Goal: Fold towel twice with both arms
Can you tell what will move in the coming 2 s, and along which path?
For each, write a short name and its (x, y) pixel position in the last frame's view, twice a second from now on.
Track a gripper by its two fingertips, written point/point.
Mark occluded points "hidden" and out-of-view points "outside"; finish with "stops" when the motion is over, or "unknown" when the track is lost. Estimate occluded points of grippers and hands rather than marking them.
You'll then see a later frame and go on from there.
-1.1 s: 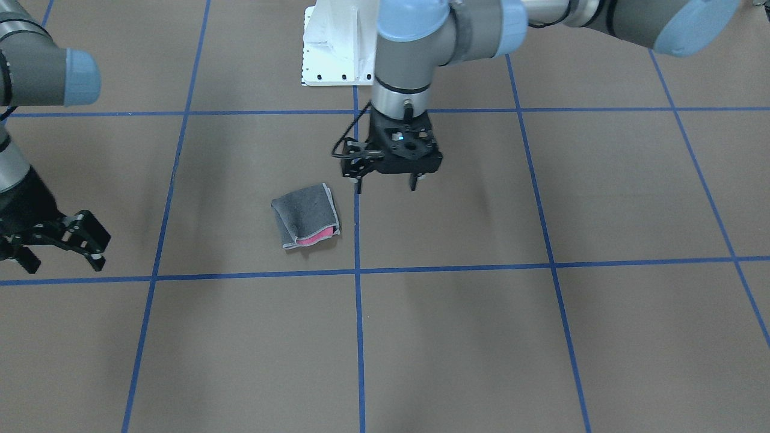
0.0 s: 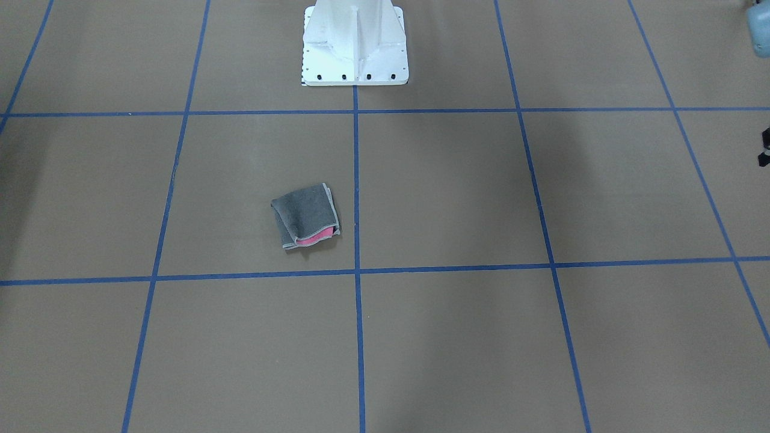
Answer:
robot's left gripper: outside/(759, 164) outside outside stops

